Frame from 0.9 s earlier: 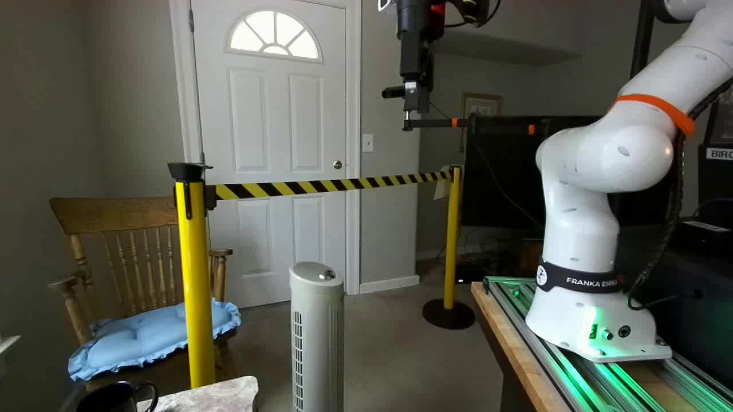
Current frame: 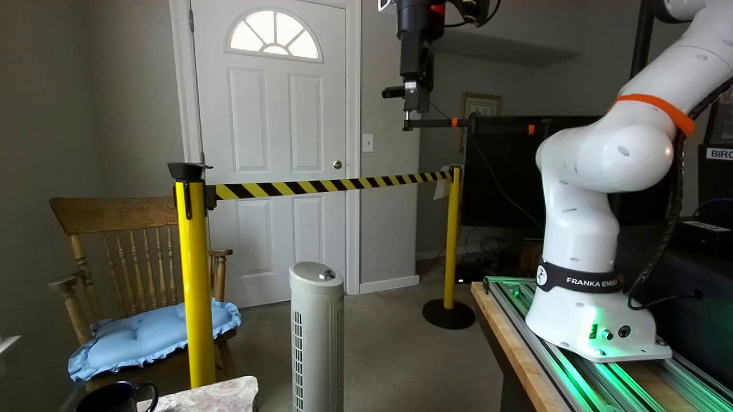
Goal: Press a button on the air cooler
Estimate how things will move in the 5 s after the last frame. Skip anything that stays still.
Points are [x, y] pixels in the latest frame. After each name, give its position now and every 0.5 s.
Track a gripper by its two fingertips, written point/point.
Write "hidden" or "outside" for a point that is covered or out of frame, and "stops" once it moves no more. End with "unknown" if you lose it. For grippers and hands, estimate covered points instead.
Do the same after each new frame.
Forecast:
gripper: [421, 114]/[411, 112] [369, 138]/[349, 135] [330, 174]/[306, 176] [333, 193]/[310, 200] [328, 192]/[305, 199] [321, 220]/[309, 228] [316, 242]/[315, 243] [318, 251]/[318, 252] [324, 259]/[324, 259] [324, 263]/[324, 263] [325, 272]/[325, 272]

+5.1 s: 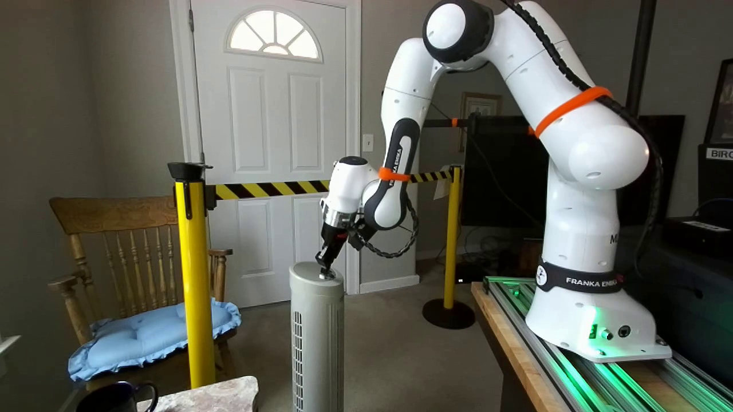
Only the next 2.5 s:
gripper: [324, 273]/[324, 273] [322, 274]/[322, 274] [320, 275]/[320, 275] [320, 277]/[320, 277] [323, 269]/[323, 269] [332, 257]/[328, 263]

